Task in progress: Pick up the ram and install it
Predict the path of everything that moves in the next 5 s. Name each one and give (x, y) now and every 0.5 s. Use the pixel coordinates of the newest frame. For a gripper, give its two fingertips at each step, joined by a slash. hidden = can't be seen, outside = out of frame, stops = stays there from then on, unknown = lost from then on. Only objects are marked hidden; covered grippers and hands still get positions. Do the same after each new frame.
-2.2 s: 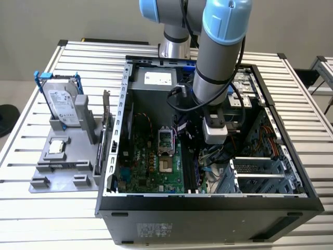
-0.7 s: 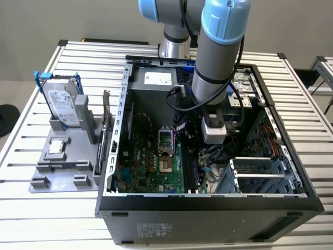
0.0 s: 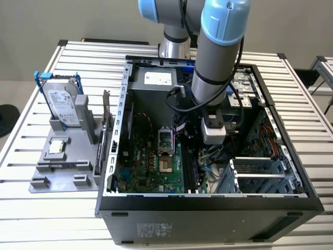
black robot gripper: (193, 158)/(196, 158) (193, 159)/(196, 159) (193, 159)/(196, 159) (193, 159)/(196, 159) (192, 159)/(197, 159) (191, 159)/(198, 159) (190, 159)/(199, 159) (190, 158)/(199, 158) (191, 153)/(200, 153) (192, 151)/(201, 151) (192, 149)/(201, 149)

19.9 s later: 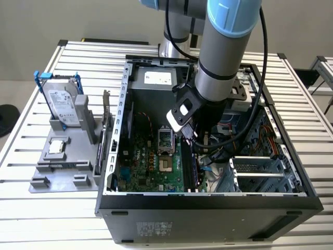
black robot gripper: (198, 156)/(198, 154) (197, 158)/(197, 155) (197, 159)/(197, 157) (197, 160)/(197, 158) stops

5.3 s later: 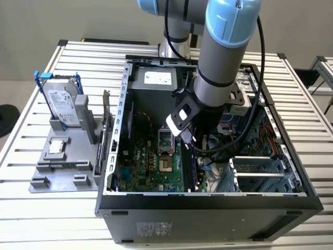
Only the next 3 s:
black robot gripper: (196, 161)/(196, 159) (198, 153)/(198, 151) (199, 146)/(199, 144) (200, 138)/(200, 136) (201, 130)/(201, 128) stops

